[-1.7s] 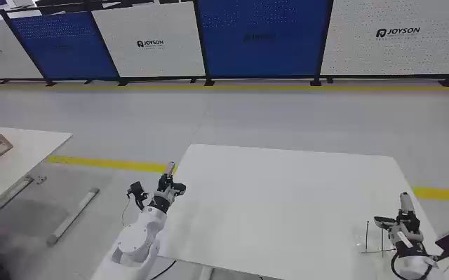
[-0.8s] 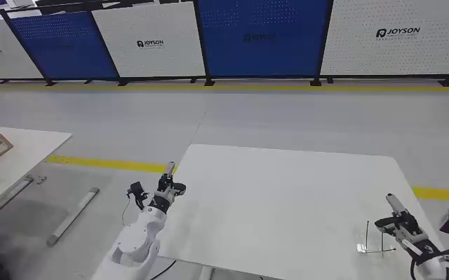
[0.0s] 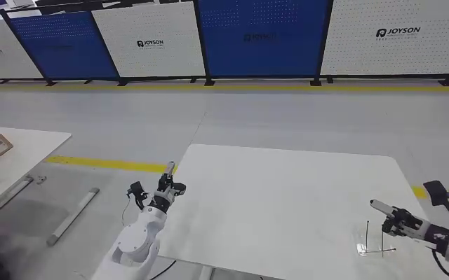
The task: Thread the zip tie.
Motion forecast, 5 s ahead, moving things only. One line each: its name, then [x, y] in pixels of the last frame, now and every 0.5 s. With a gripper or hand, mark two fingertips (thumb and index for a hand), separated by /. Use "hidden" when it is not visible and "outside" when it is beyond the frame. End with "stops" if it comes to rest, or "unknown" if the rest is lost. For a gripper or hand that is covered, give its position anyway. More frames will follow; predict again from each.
black zip tie: [379, 251] [379, 251] [379, 251] [379, 251] [379, 251] [379, 251] [379, 251] [379, 251] [379, 251] [381, 247] [383, 243]
robot's right gripper: [372, 202]/[384, 223] [391, 209]/[401, 225] [381, 225]/[408, 239] [379, 227]/[405, 241] [375, 232]/[407, 249] [378, 236]/[407, 250] [377, 237]/[405, 251] [385, 239]/[407, 252] [388, 243]/[398, 249] [389, 246]/[396, 250] [394, 247]/[394, 248]

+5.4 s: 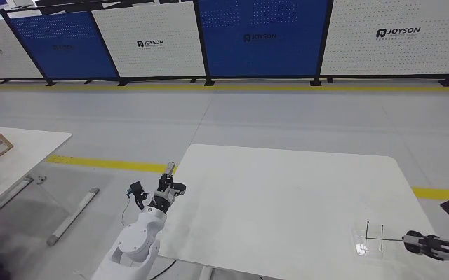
black zip tie: [385, 239] [387, 238] [364, 224] [347, 229] [336, 197] [327, 194] [318, 191] [309, 188] [307, 188] [302, 188] [289, 200]
robot's left gripper: [181, 184]/[172, 160] [181, 184]/[172, 160] [181, 184]/[172, 160] [181, 184]/[172, 160] [181, 184]/[172, 160] [181, 184]/[172, 160] [181, 184]/[172, 160] [181, 184]/[172, 160] [219, 208]/[222, 179] [226, 214]/[222, 181] [242, 225]/[237, 187]
robot's right gripper: [402, 239]/[403, 239] [405, 238]/[405, 239] [382, 224]/[382, 224] [363, 228]/[363, 228] [354, 199]/[354, 199] [347, 198]/[347, 198] [326, 187]/[326, 187] [324, 187]/[324, 187] [324, 187]/[324, 187] [316, 187]/[316, 187] [301, 196]/[302, 196]

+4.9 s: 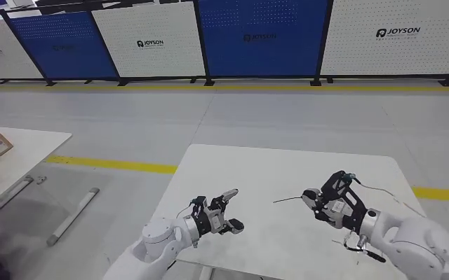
black zip tie: [290, 199] [285, 203] [279, 206] [279, 206] [279, 206] [279, 206] [279, 206] [278, 208] [273, 207] [267, 204] [266, 203]
robot's left gripper: [242, 225]/[237, 187] [251, 228]/[241, 187] [263, 228]/[254, 185] [271, 224]/[264, 182] [274, 219]/[266, 177] [278, 213]/[277, 197] [280, 214]/[277, 194] [281, 206]/[281, 206] [282, 206]/[282, 205] [271, 199]/[271, 199] [272, 202]/[272, 202]
robot's right gripper: [301, 196]/[301, 196] [295, 200]/[295, 200] [287, 204]/[287, 204] [287, 204]/[287, 204] [287, 204]/[287, 204] [287, 204]/[287, 204] [287, 204]/[287, 204] [287, 204]/[287, 204] [286, 206]/[287, 205] [298, 216]/[323, 191] [300, 222]/[321, 202]

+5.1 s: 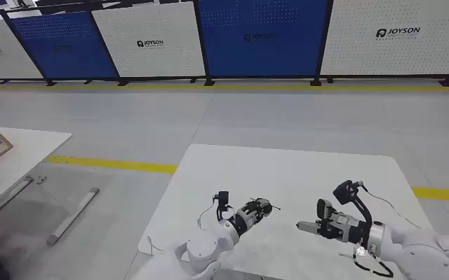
black zip tie: [266, 203] [272, 209] [275, 208] [278, 208] stops
robot's left gripper: [269, 200]/[269, 199] [276, 204]/[276, 204] [278, 202]/[278, 201] [282, 203]/[282, 203] [284, 203]/[284, 203] [284, 205]/[284, 205] [283, 214]/[289, 202] [280, 221]/[283, 199] [277, 219]/[282, 200] [282, 213]/[285, 202] [285, 209]/[285, 208]
robot's right gripper: [298, 225]/[317, 206] [298, 213]/[302, 212] [300, 214]/[301, 215] [297, 214]/[298, 218] [294, 213]/[294, 217] [291, 216]/[291, 216] stops

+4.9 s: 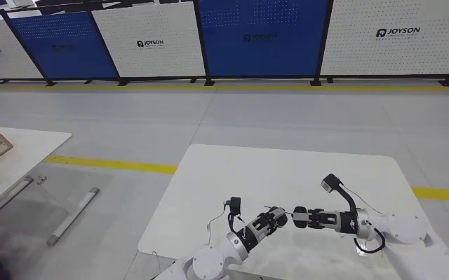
black zip tie: [280, 211] [279, 211] [269, 206] [263, 206] [246, 183] [242, 190] [246, 200] [247, 197] [247, 190] [248, 186] [252, 196]
robot's left gripper: [285, 210]/[285, 207] [285, 209]/[285, 209] [274, 204]/[274, 204] [268, 205]/[268, 204] [251, 182]/[251, 182] [249, 189]/[249, 189] [252, 201]/[252, 201] [252, 183]/[252, 183] [246, 175]/[246, 175] [255, 185]/[256, 185] [258, 197]/[258, 197]
robot's right gripper: [291, 216]/[291, 216] [291, 216]/[291, 216] [312, 211]/[307, 217] [320, 213]/[312, 218] stops

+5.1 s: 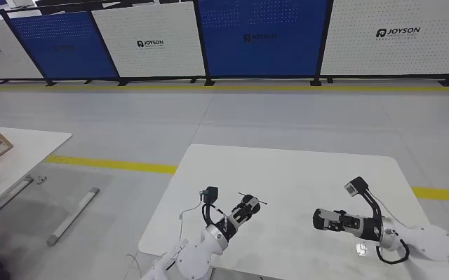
black zip tie: [253, 198] [265, 206] [267, 207] stops
robot's left gripper: [258, 197]/[258, 197] [271, 205]/[271, 205] [273, 206]/[273, 206] stops
robot's right gripper: [320, 213]/[312, 218] [320, 213]/[312, 218] [320, 213]/[312, 218] [320, 213]/[312, 218] [314, 211]/[313, 216] [322, 212]/[338, 217] [321, 215]/[341, 217] [329, 217]/[357, 217] [338, 216]/[368, 221] [344, 217]/[375, 224] [341, 226]/[379, 233]

